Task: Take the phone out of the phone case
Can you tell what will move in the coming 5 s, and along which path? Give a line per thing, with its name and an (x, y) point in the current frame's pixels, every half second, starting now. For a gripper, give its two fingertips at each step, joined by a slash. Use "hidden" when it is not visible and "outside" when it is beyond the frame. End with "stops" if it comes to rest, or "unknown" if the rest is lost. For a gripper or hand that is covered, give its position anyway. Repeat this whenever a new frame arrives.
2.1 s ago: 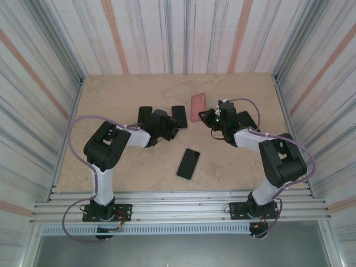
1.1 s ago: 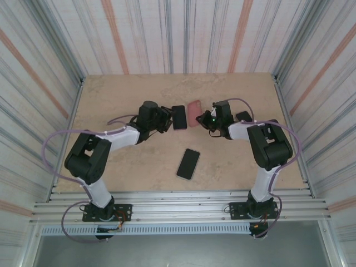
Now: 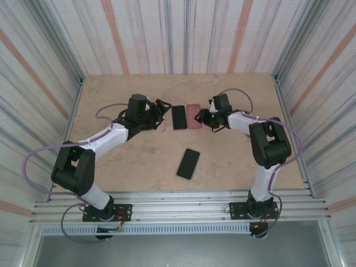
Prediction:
black smartphone: (188, 164) (188, 164) (188, 164) (188, 164) (188, 164) (188, 164) (190, 162) (190, 140) (192, 126) (193, 122) (193, 117)
clear phone case with white ring: (188, 164) (188, 164) (188, 164) (188, 164) (188, 164) (188, 164) (190, 162) (190, 140) (192, 126) (193, 122) (193, 117)
robot's left gripper: (163, 118)/(171, 106) (162, 119)/(173, 107) (160, 125)/(172, 115) (155, 137)/(168, 128) (151, 140)/(165, 132) (149, 143)/(163, 135) (150, 142)/(163, 134) (161, 124)/(172, 117) (180, 113)/(187, 110) (190, 110)/(193, 109) (188, 107)/(190, 106)
robot's right gripper: (196, 118)/(204, 122) (203, 120)/(216, 124) (187, 147)/(205, 151) (184, 158)/(202, 165) (180, 160)/(197, 167) (181, 163)/(196, 168) (182, 161)/(197, 166) (183, 139)/(197, 140) (185, 126)/(198, 125) (186, 123)/(198, 122) (186, 121)/(199, 119)

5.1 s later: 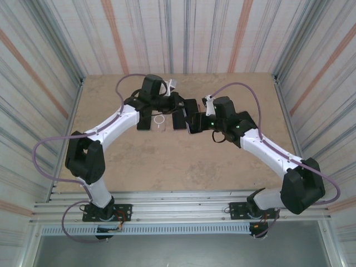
black smartphone: (192, 116) (189, 104) (185, 92) (184, 89) (188, 89) (188, 89) (187, 86) (188, 87) (188, 90) (187, 93) (184, 100)
clear phone case with white ring: (192, 116) (189, 105) (185, 93) (184, 90) (188, 90) (188, 89) (187, 87) (188, 87) (188, 90) (187, 93) (184, 100)
robot's left gripper: (187, 104)/(188, 104) (178, 89)/(179, 88) (176, 84)/(176, 82) (172, 82)/(173, 80) (176, 84)/(177, 83) (174, 85)/(175, 84) (174, 85)/(174, 83) (173, 88)/(175, 79) (163, 74)/(171, 73) (171, 86)/(176, 95) (175, 98)/(176, 103)
robot's right gripper: (186, 119)/(200, 118) (197, 105)/(208, 109) (198, 96)/(204, 103) (192, 97)/(195, 103) (182, 99)/(183, 105) (186, 92)/(186, 95) (187, 89)/(187, 91) (190, 88)/(190, 89) (195, 90)/(196, 91) (189, 99)/(190, 98) (185, 107)/(186, 105)

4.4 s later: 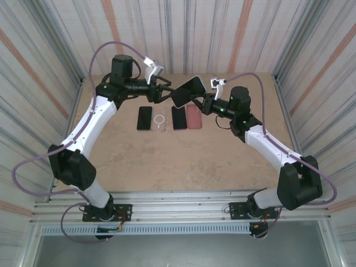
black smartphone: (188, 92) (185, 98) (182, 105) (179, 111) (182, 101) (186, 91) (188, 82) (187, 78) (187, 76) (184, 76) (186, 78)
clear phone case with white ring: (188, 92) (185, 98) (182, 105) (179, 111) (182, 101) (185, 91) (188, 82) (187, 79) (187, 77) (184, 77) (186, 79)
robot's left gripper: (170, 84)/(176, 93) (174, 96)/(176, 102) (179, 100)/(179, 104) (181, 103)/(180, 105) (182, 94)/(182, 96) (178, 76)/(179, 76) (180, 74)/(181, 72) (180, 72)/(180, 71) (179, 71)/(180, 69) (176, 72)/(176, 70) (177, 74)/(177, 71)
robot's right gripper: (191, 97)/(192, 96) (185, 105)/(186, 104) (183, 114)/(184, 112) (182, 115)/(183, 113) (186, 114)/(191, 108) (192, 105)/(197, 108) (190, 101)/(191, 103) (191, 97)/(191, 99) (191, 94)/(191, 95) (188, 94)/(189, 94) (189, 99)/(190, 100)

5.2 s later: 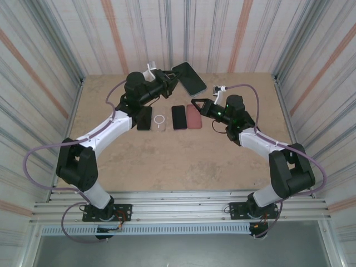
black smartphone: (189, 79) (181, 74) (178, 78) (179, 87) (179, 87) (179, 86) (180, 85) (180, 84) (180, 84) (184, 89) (181, 82)
clear phone case with white ring: (189, 80) (181, 75) (178, 79) (179, 87) (179, 87) (179, 86) (180, 85) (180, 84) (180, 84) (184, 89) (181, 83)
robot's left gripper: (181, 73)/(181, 71) (171, 68)/(171, 66) (175, 69)/(176, 69) (177, 75)/(177, 76) (177, 76)/(177, 76) (178, 75)/(177, 76) (179, 75)/(179, 76) (179, 72)/(179, 73) (180, 71)/(179, 72) (184, 76)/(184, 76) (177, 69)/(177, 68)
robot's right gripper: (192, 101)/(192, 101) (194, 101)/(197, 101) (193, 100)/(196, 96) (187, 111)/(188, 107) (185, 110)/(185, 108) (185, 109)/(185, 108) (185, 109)/(185, 107) (185, 106)/(185, 104) (185, 106)/(186, 104) (188, 97)/(189, 95) (198, 95)/(203, 93)

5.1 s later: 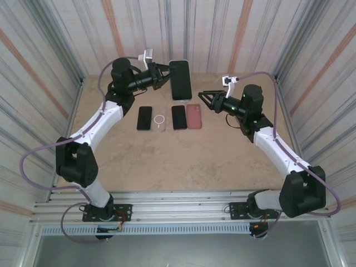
black smartphone: (180, 80) (179, 78) (178, 76) (177, 73) (180, 73) (182, 74) (182, 77) (188, 74) (192, 72) (191, 74) (189, 75)
clear phone case with white ring: (180, 81) (179, 79) (178, 77) (177, 74) (180, 73) (182, 75) (182, 78) (188, 75) (192, 74) (191, 75) (189, 76)
robot's left gripper: (176, 70)/(176, 68) (173, 70)/(173, 68) (172, 68)/(172, 66) (171, 66)/(171, 64) (173, 65)/(173, 63) (176, 67)/(175, 65) (176, 72)/(176, 66) (174, 84)/(174, 72) (184, 93)/(185, 83) (188, 90)/(189, 81) (190, 90)/(189, 81)
robot's right gripper: (199, 95)/(203, 93) (194, 91)/(197, 92) (192, 92)/(195, 93) (191, 90)/(193, 91) (186, 90)/(188, 91) (187, 85)/(187, 87) (188, 87)/(188, 88) (192, 84)/(192, 85) (196, 81)/(196, 82) (194, 83)/(194, 84) (192, 84)/(192, 85)

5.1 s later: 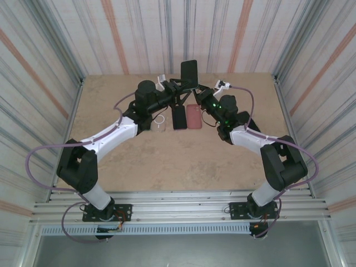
black smartphone: (189, 75) (189, 76) (188, 76) (187, 74) (187, 76) (188, 78) (206, 95) (211, 106) (213, 112) (214, 115) (214, 117)
clear phone case with white ring: (189, 76) (189, 77) (188, 77) (189, 76) (200, 81) (211, 86) (228, 100) (233, 110) (234, 115) (233, 118) (232, 120)
robot's left gripper: (189, 90)/(189, 81) (188, 92)/(187, 83) (187, 92)/(186, 82) (185, 83)/(184, 78) (184, 81)/(184, 80) (187, 84)/(187, 82) (205, 101)/(205, 99) (211, 113)/(212, 112) (214, 116)/(214, 115) (212, 122)/(214, 117) (210, 128)/(214, 119)
robot's right gripper: (192, 84)/(192, 85) (190, 85)/(191, 86) (190, 86)/(190, 86) (189, 85)/(189, 86) (190, 89)/(190, 90) (213, 94)/(214, 95) (232, 105)/(233, 106) (235, 117)/(235, 119) (236, 119)/(237, 121) (236, 122)/(236, 123) (233, 124)/(234, 125)

